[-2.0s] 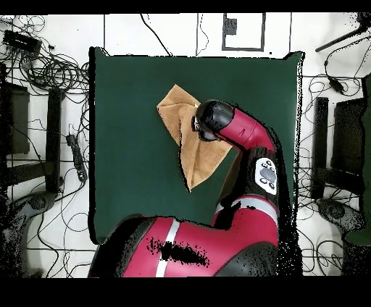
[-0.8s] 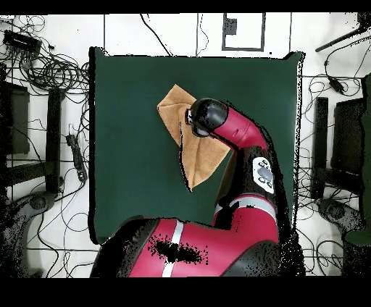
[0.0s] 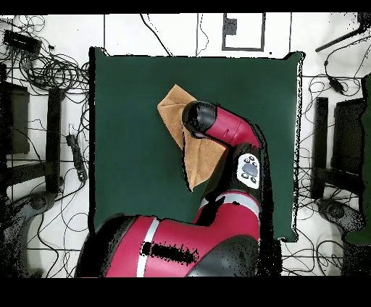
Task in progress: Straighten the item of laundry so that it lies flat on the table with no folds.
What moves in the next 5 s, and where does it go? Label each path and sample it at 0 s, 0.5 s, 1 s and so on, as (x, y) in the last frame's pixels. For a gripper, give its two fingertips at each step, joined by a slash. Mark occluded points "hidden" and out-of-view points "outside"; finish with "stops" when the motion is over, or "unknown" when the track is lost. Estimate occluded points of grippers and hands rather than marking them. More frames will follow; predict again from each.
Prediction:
gripper: (196, 120)/(207, 119) (196, 120)/(207, 119) (201, 119)/(202, 119) (202, 119)/(202, 119) (202, 119)/(202, 119) (203, 117)/(203, 117) (205, 113)/(205, 113) (204, 113)/(204, 113) (202, 118)/(202, 118) (200, 121)/(200, 121) (196, 122)/(196, 122)

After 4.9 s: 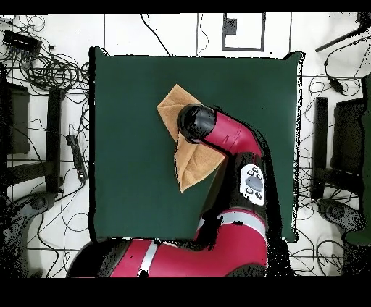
tan towel: (195, 136) (195, 136) (194, 137) (193, 137) (192, 137) (192, 138) (191, 138) (190, 139) (189, 140) stops
gripper: (197, 122)/(197, 122) (192, 120)/(192, 120) (185, 119)/(185, 119) (179, 123)/(179, 123) (179, 123)/(179, 123) (177, 123)/(177, 123) (173, 126)/(173, 126) (171, 128)/(171, 128) (163, 133)/(163, 133) (162, 138)/(162, 138) (161, 141)/(161, 141)

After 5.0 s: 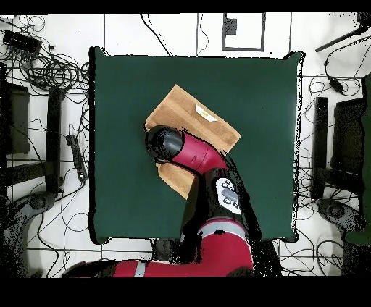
gripper: (161, 141)/(161, 141) (156, 141)/(156, 141) (156, 142)/(156, 142) (156, 145)/(156, 145) (154, 148)/(154, 148) (152, 149)/(152, 149) (150, 150)/(150, 150) (149, 150)/(149, 150) (144, 152)/(144, 152) (140, 156)/(140, 156) (141, 157)/(153, 156)

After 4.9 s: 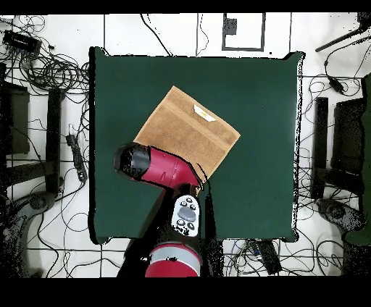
gripper: (141, 157)/(152, 156) (148, 158)/(159, 157) (151, 158)/(162, 158) (169, 156)/(180, 157) (188, 157)/(200, 158) (189, 153)/(201, 154) (183, 152)/(194, 152) (180, 155)/(191, 155) (185, 160)/(196, 160) stops

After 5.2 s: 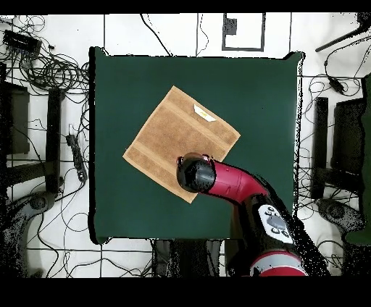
gripper: (187, 161)/(199, 160) (187, 165)/(198, 165) (185, 168)/(197, 168) (184, 171)/(195, 170) (184, 172)/(195, 171) (185, 173)/(196, 172) (190, 177)/(201, 177) (192, 183)/(203, 181) (193, 186)/(203, 183) stops

